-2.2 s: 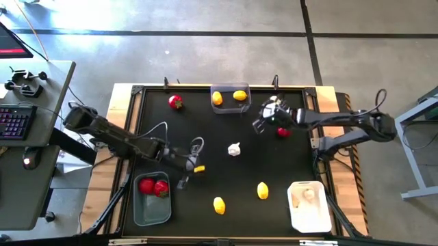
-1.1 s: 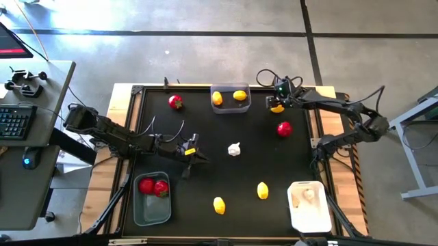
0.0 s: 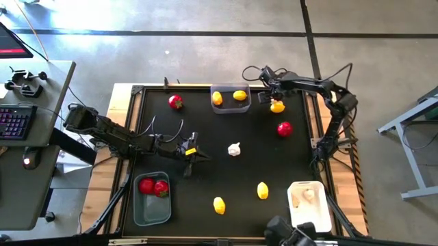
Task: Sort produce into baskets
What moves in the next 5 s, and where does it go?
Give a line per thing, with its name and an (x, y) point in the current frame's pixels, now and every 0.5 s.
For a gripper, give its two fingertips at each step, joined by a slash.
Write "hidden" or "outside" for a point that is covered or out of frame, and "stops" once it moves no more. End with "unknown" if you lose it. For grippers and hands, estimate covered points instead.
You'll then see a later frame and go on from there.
yellow lemon: (277, 107) (277, 107) (277, 107) (277, 107) (278, 107) (279, 108) (280, 110) (281, 113) (265, 101) (238, 93) (229, 93)
right gripper: (270, 105)/(282, 102) (270, 106)/(283, 102) (270, 105)/(283, 101) (271, 107)/(283, 101) (274, 113)/(282, 102) (277, 115)/(282, 103) (278, 115)/(282, 105) (280, 118)/(284, 109) (264, 107)/(264, 96) (237, 99)/(237, 89) (227, 99)/(229, 89)

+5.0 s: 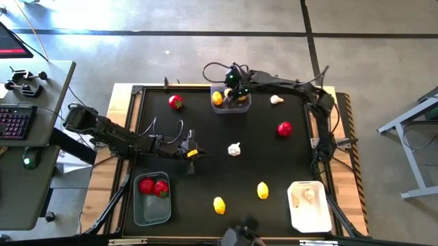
white garlic bulb: (234, 150) (234, 150) (234, 150) (234, 150) (234, 150) (234, 150) (234, 150) (232, 152) (245, 160) (274, 187) hidden
right gripper: (227, 99)/(229, 89) (226, 100)/(228, 90) (224, 101)/(228, 90) (226, 118)/(228, 109) (228, 134)/(229, 128) (232, 148)/(233, 137) (232, 155)/(235, 142) (230, 158)/(234, 146) (244, 166)/(246, 155) (282, 194)/(279, 184) (309, 204)/(301, 197)

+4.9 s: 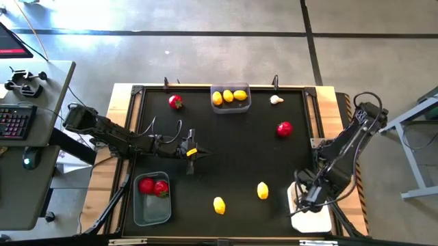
left gripper: (213, 152)/(213, 154) (213, 152)/(213, 154) (213, 152)/(213, 154) (211, 149)/(211, 151) (209, 146)/(209, 148) (206, 140)/(206, 142) (194, 132)/(194, 136) (184, 117)/(185, 127) (179, 101)/(181, 114) (176, 94)/(181, 109) (175, 91)/(183, 105)
right gripper: (309, 203)/(301, 195) (310, 208)/(301, 202) (312, 211)/(299, 203) (300, 199)/(290, 193) (284, 184)/(279, 180) (253, 161)/(253, 159) (242, 147)/(242, 145) (242, 145)/(242, 143) (242, 144)/(242, 142) stops

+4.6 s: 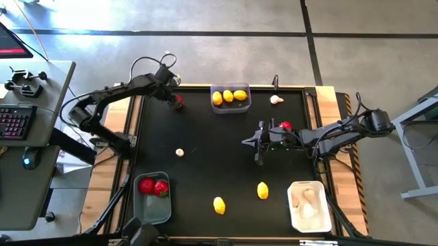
red strawberry: (176, 101) (178, 96) (176, 93) (173, 94) (171, 94) (150, 115) (149, 133) (154, 143) (152, 146) (145, 139) (144, 134)
left gripper: (176, 94)/(181, 109) (175, 91)/(183, 104) (172, 90)/(183, 100) (168, 90)/(181, 99) (168, 90)/(178, 98) (170, 92)/(175, 97) (167, 99)/(169, 103) (162, 115)/(163, 122) (156, 134)/(157, 146) (151, 133)/(151, 147) (147, 130)/(149, 146)

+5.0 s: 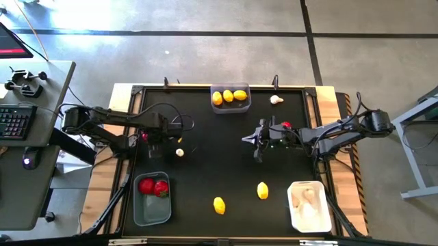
red strawberry: (144, 134) (143, 132) (142, 129) (141, 127) (143, 126) (143, 125) (144, 123) hidden hidden hidden (166, 161)
left gripper: (147, 130)/(149, 146) (144, 126)/(145, 142) (140, 123)/(141, 139) (139, 120)/(138, 137) (139, 119)/(139, 135) (140, 118)/(139, 133) (140, 116)/(140, 131) (146, 117)/(145, 132) (152, 123)/(149, 138) (161, 135)/(156, 149) (167, 149)/(159, 163)

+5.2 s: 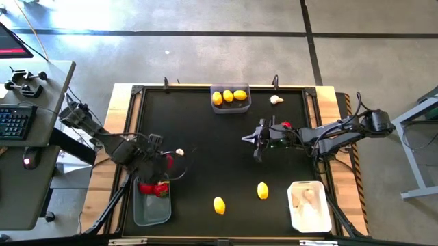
red strawberry: (166, 161) (155, 182) (150, 193) (147, 201) (148, 203) (148, 203) (148, 205) (150, 204) stops
left gripper: (170, 155)/(161, 169) (159, 175)/(151, 191) (152, 186)/(148, 202) (148, 193)/(146, 209) (150, 194)/(147, 212) (154, 191)/(147, 212) (159, 186)/(151, 201) (162, 184)/(156, 193) (170, 189)/(166, 194) (181, 190)/(179, 193) (197, 177)/(196, 179)
right gripper: (242, 139)/(242, 138) (241, 139)/(241, 137) (241, 138)/(241, 136) (241, 138)/(241, 136) (241, 138)/(241, 136) (241, 138)/(241, 136) (241, 138)/(241, 136) (241, 138)/(241, 137) (242, 141)/(242, 139) (243, 146)/(243, 144) (248, 160)/(248, 157)

